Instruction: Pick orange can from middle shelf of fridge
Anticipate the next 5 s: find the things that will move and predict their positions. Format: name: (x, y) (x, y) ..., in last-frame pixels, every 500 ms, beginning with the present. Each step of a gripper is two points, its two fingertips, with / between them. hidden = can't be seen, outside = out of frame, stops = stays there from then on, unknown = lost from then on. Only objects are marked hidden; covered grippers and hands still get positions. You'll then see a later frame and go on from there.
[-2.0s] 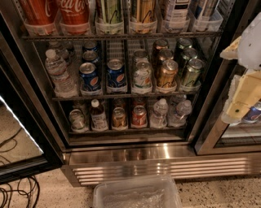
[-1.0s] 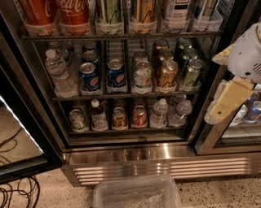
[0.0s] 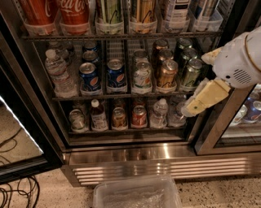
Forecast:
robot gripper: (184, 113)/(202, 58) (173, 115)/(198, 65) (152, 123)/(188, 82) (145, 114)/(183, 81) (144, 112)/(185, 82) (143, 107)/(187, 82) (139, 101)/(186, 80) (138, 98)/(178, 83) (145, 91)/(167, 85) (150, 90)/(164, 87) (150, 89)/(166, 87)

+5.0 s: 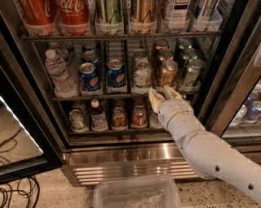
robot gripper: (150, 89)/(166, 87) (153, 86)/(169, 83) (154, 83)/(172, 80) (155, 83)/(176, 80) (155, 83)/(181, 80) (157, 82)/(183, 79) (159, 79)/(183, 76) (156, 72)/(180, 69) (155, 71)/(179, 68) (156, 71)/(180, 68) (159, 69)/(184, 67)

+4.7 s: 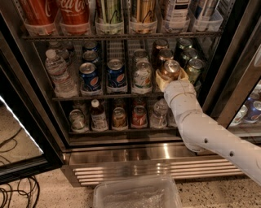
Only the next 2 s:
orange can: (169, 74) (173, 73) (168, 76) (160, 83) (152, 90)
orange can: (163, 63) (164, 66) (165, 69) (165, 72) (166, 74)
orange can: (159, 53) (160, 54) (161, 57) (161, 60) (162, 63)
robot gripper: (157, 71)/(181, 68) (160, 68)/(186, 66) (155, 72)/(182, 70) (147, 79)/(173, 75) (139, 86)/(165, 81)

